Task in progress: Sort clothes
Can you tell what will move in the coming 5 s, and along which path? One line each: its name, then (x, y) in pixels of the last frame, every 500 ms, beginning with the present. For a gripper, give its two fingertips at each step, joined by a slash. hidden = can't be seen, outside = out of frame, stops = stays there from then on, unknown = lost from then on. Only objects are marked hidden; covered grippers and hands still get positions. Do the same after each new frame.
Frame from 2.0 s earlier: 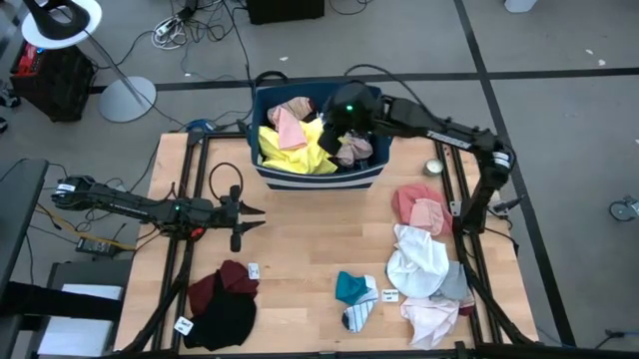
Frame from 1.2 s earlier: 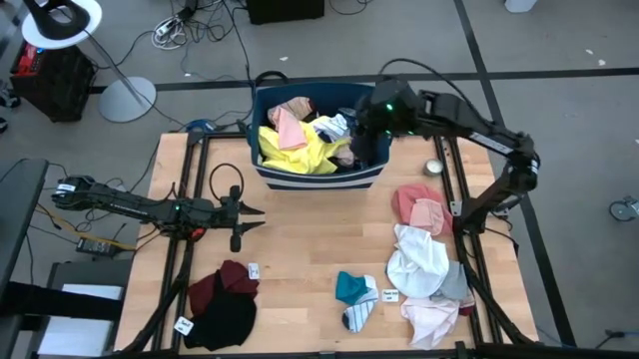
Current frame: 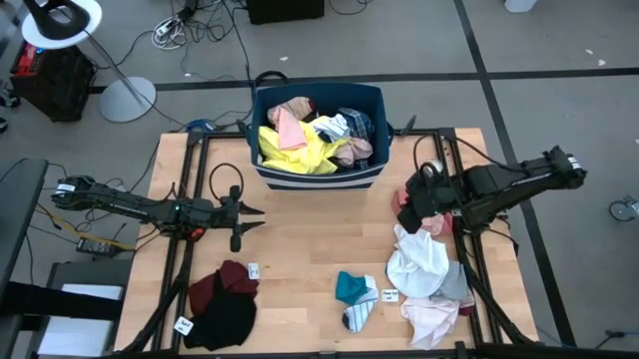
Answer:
coral pink garment: (419, 207) (419, 207) (419, 207) (416, 207) (398, 181) (382, 137) (363, 113) (358, 133) (357, 147) stops
light pink sock: (426, 216) (426, 216) (426, 216) (425, 217) (410, 199) (403, 202) stops
robot's right gripper: (400, 207)/(406, 201) (407, 206)/(414, 201) (396, 204)/(404, 199) (401, 206)/(402, 205) (395, 169)/(395, 169) (377, 116)/(377, 116) (350, 84)/(350, 84) (343, 116)/(343, 115) (334, 146)/(335, 145) (336, 142)/(340, 137) (373, 126)/(379, 118)

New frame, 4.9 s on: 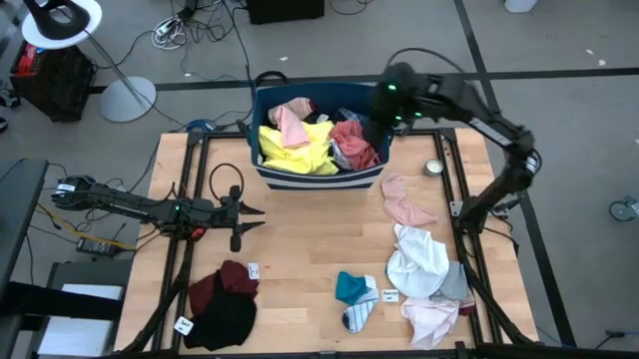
light pink sock: (403, 204) (403, 204) (403, 204) (403, 204) (398, 181) (392, 152) (386, 124) (351, 110) (337, 129) stops
robot's right gripper: (365, 125)/(371, 117) (400, 156)/(407, 149) (403, 192)/(409, 187) (394, 199)/(399, 195) (392, 196)/(393, 196) (396, 157)/(396, 157) (383, 106)/(383, 106) (346, 93)/(346, 93) (336, 123)/(336, 122) (328, 140)/(333, 135) (350, 122)/(356, 114)

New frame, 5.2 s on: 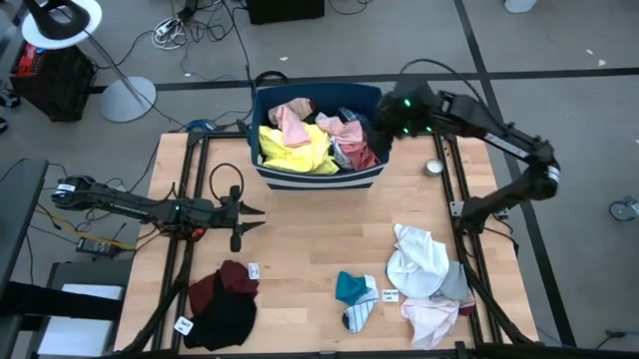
white garment: (417, 262) (417, 262) (417, 262) (417, 262) (416, 261) (411, 253) (389, 210) (362, 155) (336, 118) (326, 134) (327, 144)
robot's right gripper: (364, 134)/(370, 126) (396, 177)/(401, 170) (421, 221)/(426, 215) (424, 241)/(430, 236) (413, 249)/(418, 245) (415, 235)/(415, 234) (399, 193)/(399, 193) (376, 132)/(376, 132) (343, 92)/(343, 92) (320, 126)/(320, 125) (313, 153)/(314, 152)

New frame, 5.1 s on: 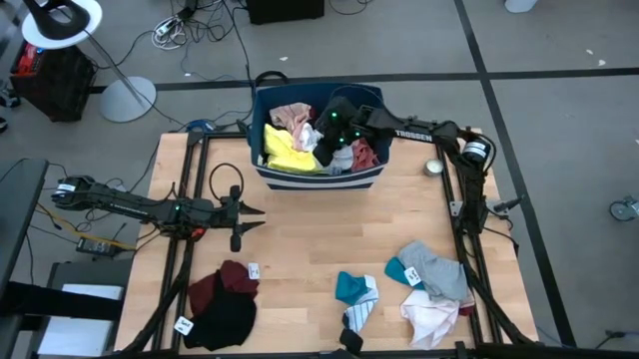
teal sock: (350, 288) (350, 288) (350, 288) (350, 288) (350, 288) (350, 288) (348, 290) (329, 273) (320, 232) (316, 176) (328, 133)
robot's right gripper: (313, 153)/(315, 151) (332, 129)/(335, 124) (379, 155)/(382, 150) (405, 202)/(408, 198) (372, 241)/(373, 235) (355, 263)/(355, 255) (348, 283)/(345, 271) (327, 271)/(326, 269) (315, 225)/(315, 225) (320, 170)/(320, 170) (330, 113)/(330, 113)

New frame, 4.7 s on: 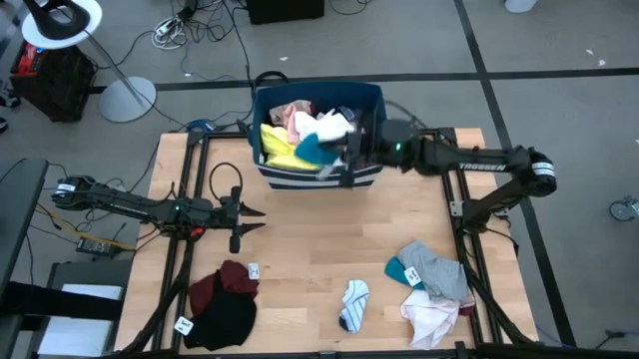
teal sock: (316, 150) (335, 122) (343, 127) stops
maroon garment: (222, 286) (222, 286) (222, 286) (222, 286) (222, 286) (222, 286) (222, 286) (222, 286) (221, 285) (220, 282) (238, 247)
black garment: (223, 316) (223, 316) (223, 316) (223, 316) (223, 316) (223, 316) (223, 316) (223, 316) (223, 314) (225, 309) (238, 281)
robot's left gripper: (265, 215)/(265, 224) (265, 215)/(265, 224) (265, 214)/(265, 223) (266, 211)/(266, 221) (264, 202)/(265, 210) (265, 206)/(265, 214) (250, 246)/(254, 253) (240, 263)/(247, 268) (233, 272)/(240, 277) (239, 265)/(239, 266) (249, 233)/(249, 233)
robot's right gripper: (319, 143)/(319, 143) (338, 117)/(339, 115) (341, 124)/(347, 116) (376, 131)/(383, 120) (408, 179)/(413, 169) (396, 214)/(398, 207) (392, 221)/(393, 213) stops

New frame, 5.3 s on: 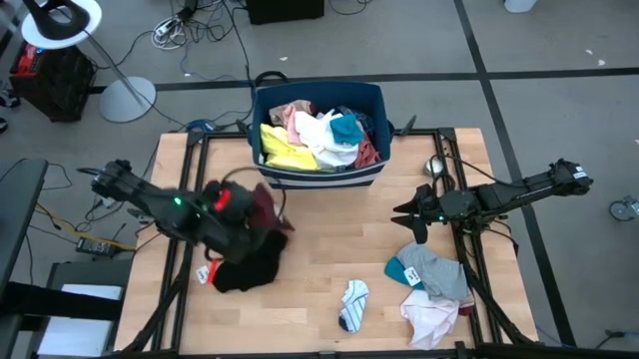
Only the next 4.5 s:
maroon garment: (260, 216) (281, 163) (303, 147) (325, 131) (332, 133) stops
robot's left gripper: (256, 208)/(256, 208) (277, 136)/(277, 136) (288, 87)/(288, 87) (321, 125)/(321, 125) (334, 149)/(337, 153) (329, 130)/(333, 136) (308, 154)/(312, 163) (273, 206)/(278, 214) (266, 229)/(271, 235) (255, 241)/(259, 246)

